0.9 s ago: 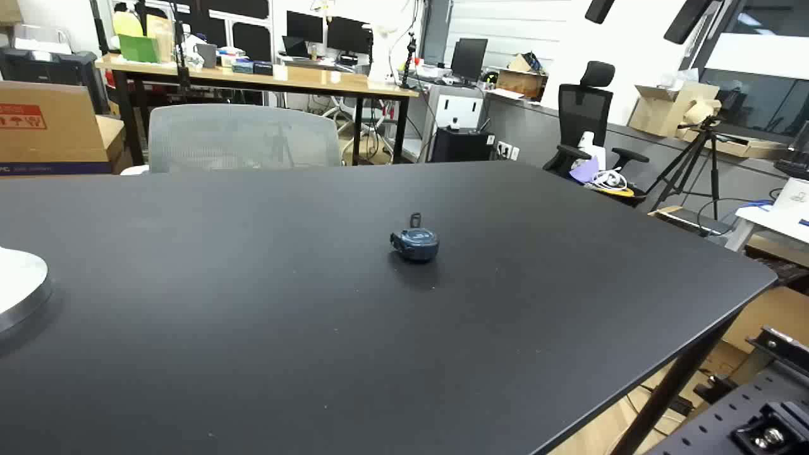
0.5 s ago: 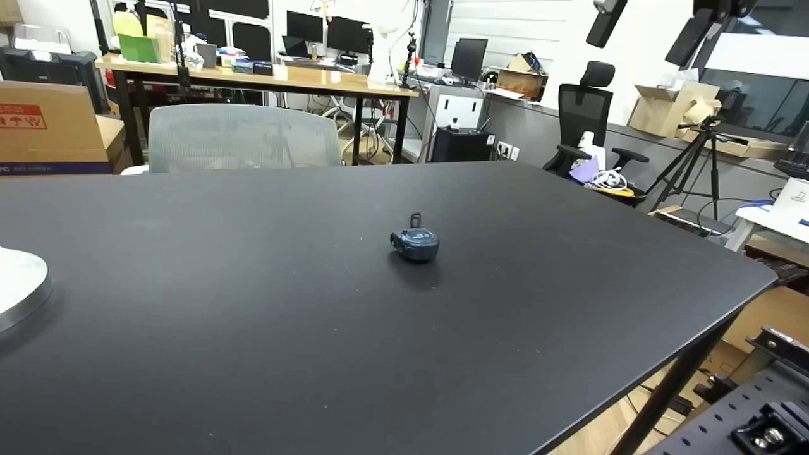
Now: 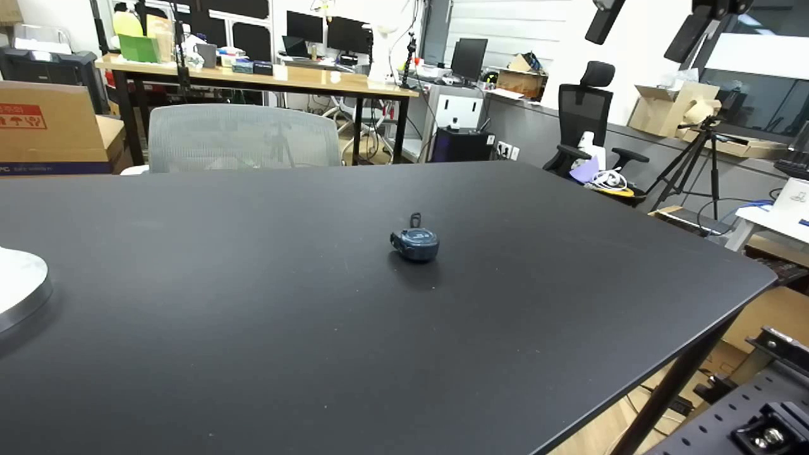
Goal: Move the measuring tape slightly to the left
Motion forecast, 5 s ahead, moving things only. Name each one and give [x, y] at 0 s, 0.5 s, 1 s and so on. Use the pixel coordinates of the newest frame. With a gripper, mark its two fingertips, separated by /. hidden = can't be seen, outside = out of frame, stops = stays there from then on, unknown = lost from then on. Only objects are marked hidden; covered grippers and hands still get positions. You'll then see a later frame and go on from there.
dark blue measuring tape: [416, 244] [416, 244] [416, 244] [416, 244] [416, 244] [416, 244] [416, 244] [418, 244] [398, 239] [374, 251] [355, 275]
gripper: [670, 53]/[598, 37] [596, 68]/[533, 57] [496, 121]/[441, 120] [453, 170]/[403, 173] [440, 201]/[392, 206] [448, 228]/[401, 236] [451, 240]/[404, 249] [441, 245]/[408, 253] [429, 242]/[397, 252] [386, 239]/[350, 255] [359, 268]/[320, 294]

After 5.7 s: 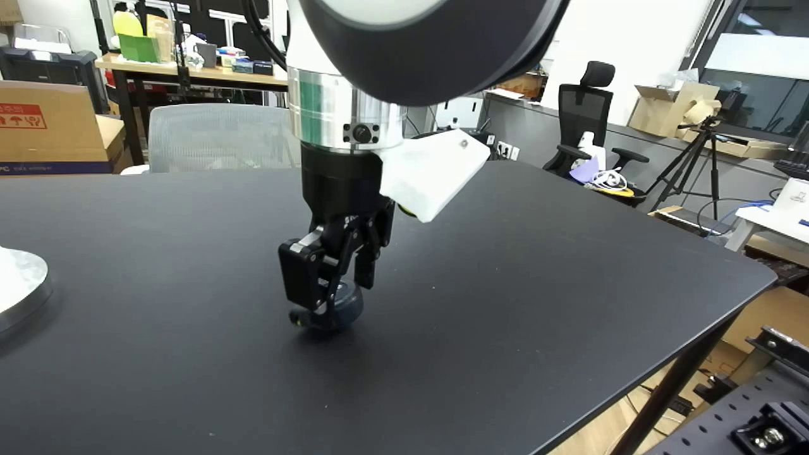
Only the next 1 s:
gripper: [358, 284]/[322, 320] [366, 266]/[318, 313] [359, 220]/[301, 260]

